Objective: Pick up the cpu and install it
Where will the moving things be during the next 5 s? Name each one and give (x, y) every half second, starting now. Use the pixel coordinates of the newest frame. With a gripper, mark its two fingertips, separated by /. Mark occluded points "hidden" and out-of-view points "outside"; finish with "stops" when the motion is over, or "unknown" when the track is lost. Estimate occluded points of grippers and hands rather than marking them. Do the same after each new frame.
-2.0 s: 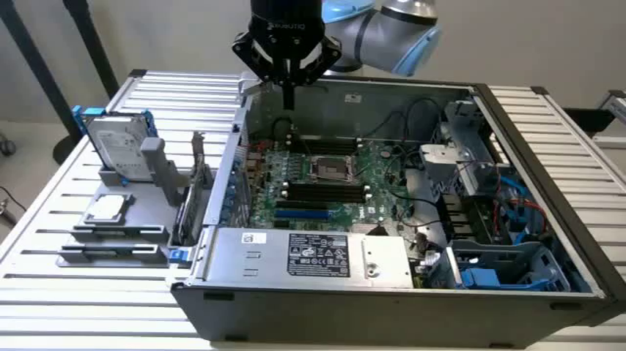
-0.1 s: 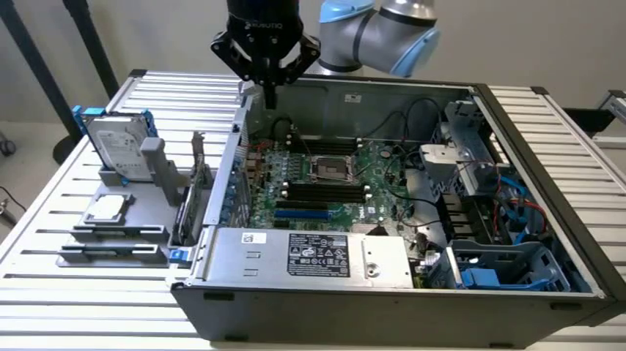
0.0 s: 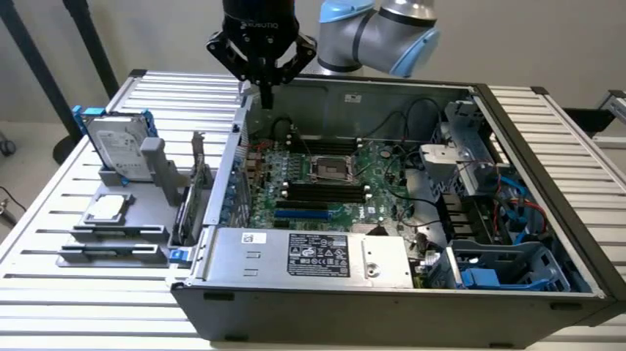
gripper: (267, 106)/(267, 106) (250, 105)/(250, 105) (233, 105)/(233, 105) (217, 105)/(216, 105) (200, 105)/(199, 105) (182, 105)/(182, 105) (166, 106)/(165, 106) (149, 108)/(149, 108) (133, 111)/(133, 111) (118, 115)/(118, 115) (104, 119)/(104, 119)

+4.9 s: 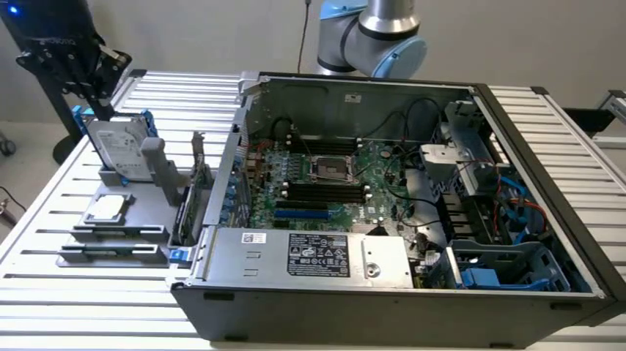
gripper: (107, 118)/(106, 118) (93, 123)/(92, 123) (79, 127)/(79, 127) (74, 128)/(73, 128) (73, 128)/(73, 128) (73, 128)/(73, 128) (75, 128)/(72, 128) (81, 129)/(65, 128) (89, 131)/(61, 130) (93, 136)/(62, 135) (95, 140)/(65, 140)

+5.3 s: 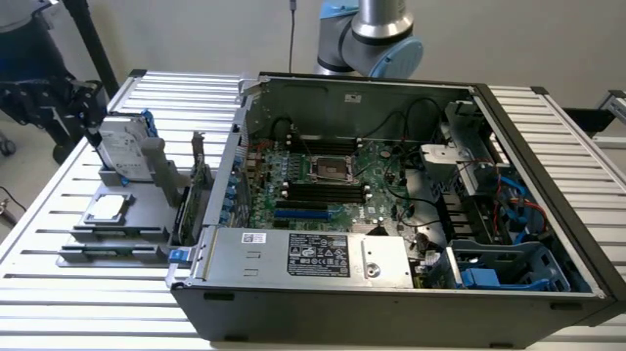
gripper: (97, 143)/(66, 143) (100, 147)/(70, 147) (102, 152)/(73, 152) (105, 156)/(75, 156) (107, 160)/(78, 160) (110, 164)/(81, 164) (113, 169)/(80, 169) (114, 175)/(81, 175) (115, 181)/(82, 181) (115, 188)/(83, 188) (117, 194)/(84, 194)

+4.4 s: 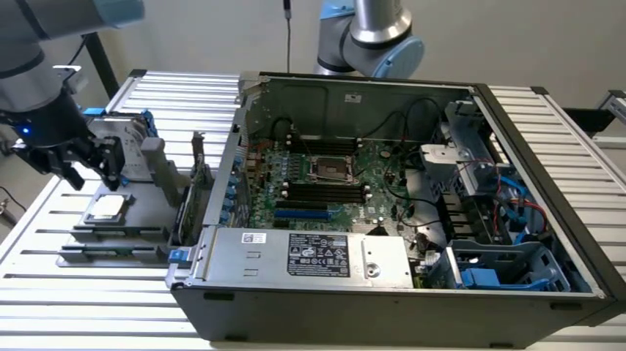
gripper: (115, 187)/(83, 187) (116, 193)/(84, 193) (119, 197)/(87, 197) (121, 201)/(90, 200) (123, 204)/(92, 203) (124, 206)/(92, 205) stops

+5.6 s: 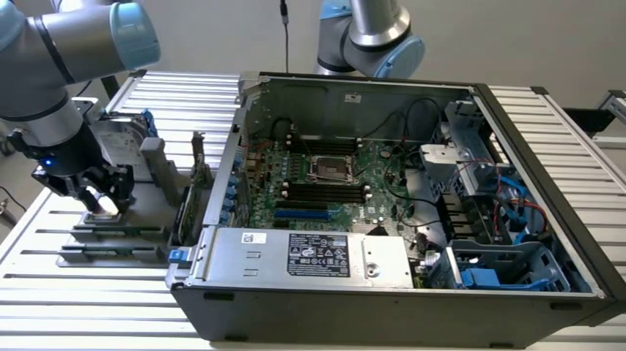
silver square CPU: (108, 208) (108, 208) (107, 207) (107, 205) (102, 198) (97, 191) (90, 181) (84, 170) (79, 160) (77, 149) (79, 139)
gripper: (123, 209)/(96, 208) (123, 209)/(96, 208) (123, 208)/(96, 208) (121, 206)/(95, 205) (118, 201)/(91, 200) (113, 193)/(84, 192) (107, 184)/(78, 183) (101, 174)/(71, 173) (97, 163)/(65, 162) (96, 152)/(63, 151) (100, 140)/(66, 139)

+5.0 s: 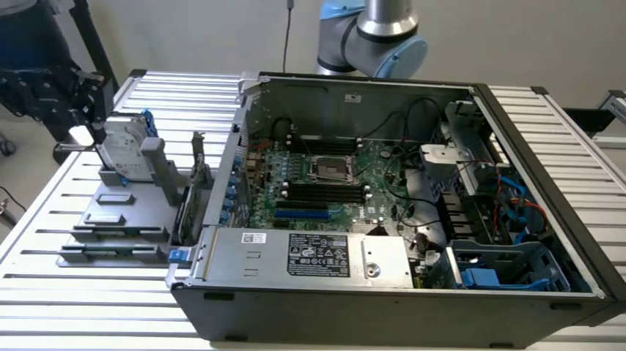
silver square CPU: (79, 139) (88, 129) (96, 119) (109, 111) (123, 105) (138, 101) (155, 100) (173, 98) (192, 99) (211, 99) (226, 99)
gripper: (100, 140)/(66, 139) (107, 130)/(72, 128) (116, 120)/(81, 118) (128, 112)/(92, 109) (143, 107)/(106, 104) (159, 104)/(121, 101) (176, 102)/(139, 99) (194, 102)/(157, 98) (212, 102)/(175, 99) (230, 103)/(194, 99) (248, 103)/(212, 100)

